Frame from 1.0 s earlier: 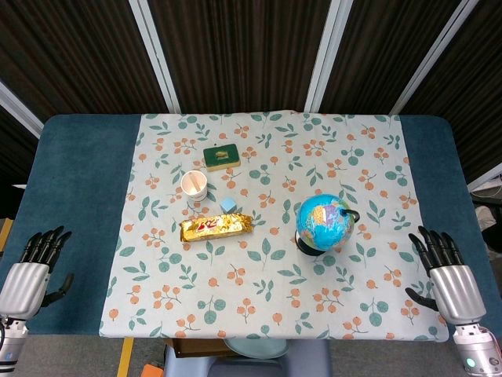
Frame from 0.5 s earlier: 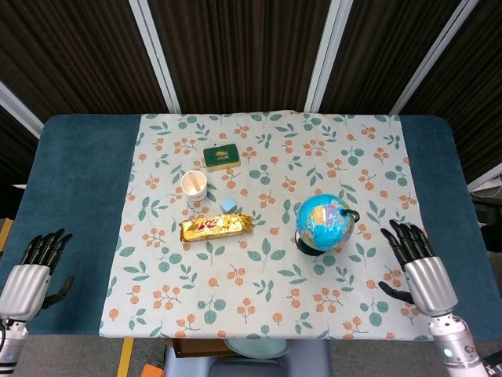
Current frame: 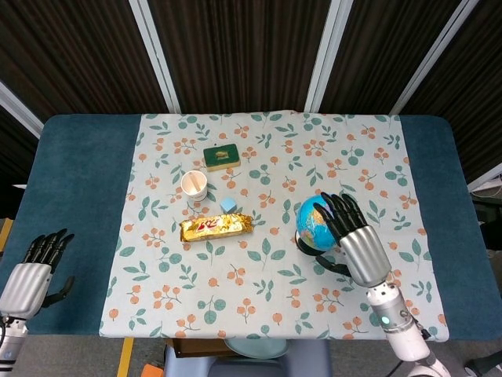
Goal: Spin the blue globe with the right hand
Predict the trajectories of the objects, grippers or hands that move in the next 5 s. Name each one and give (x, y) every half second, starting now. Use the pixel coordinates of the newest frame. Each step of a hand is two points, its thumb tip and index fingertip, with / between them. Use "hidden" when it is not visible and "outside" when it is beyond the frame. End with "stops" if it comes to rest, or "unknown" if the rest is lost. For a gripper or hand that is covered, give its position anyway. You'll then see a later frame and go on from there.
left hand: (73, 277)/(74, 235) (75, 278)/(77, 236) (78, 281)/(81, 239) (83, 284)/(86, 242) stops
right hand: (317, 258)/(314, 204) (313, 242)/(311, 187) (321, 240)/(322, 184) (336, 239)/(336, 184) (345, 235)/(346, 180) (356, 236)/(356, 182) (345, 247)/(341, 191) (334, 247)/(328, 190) (342, 242)/(338, 187) (357, 234)/(355, 179) (384, 257)/(382, 202)

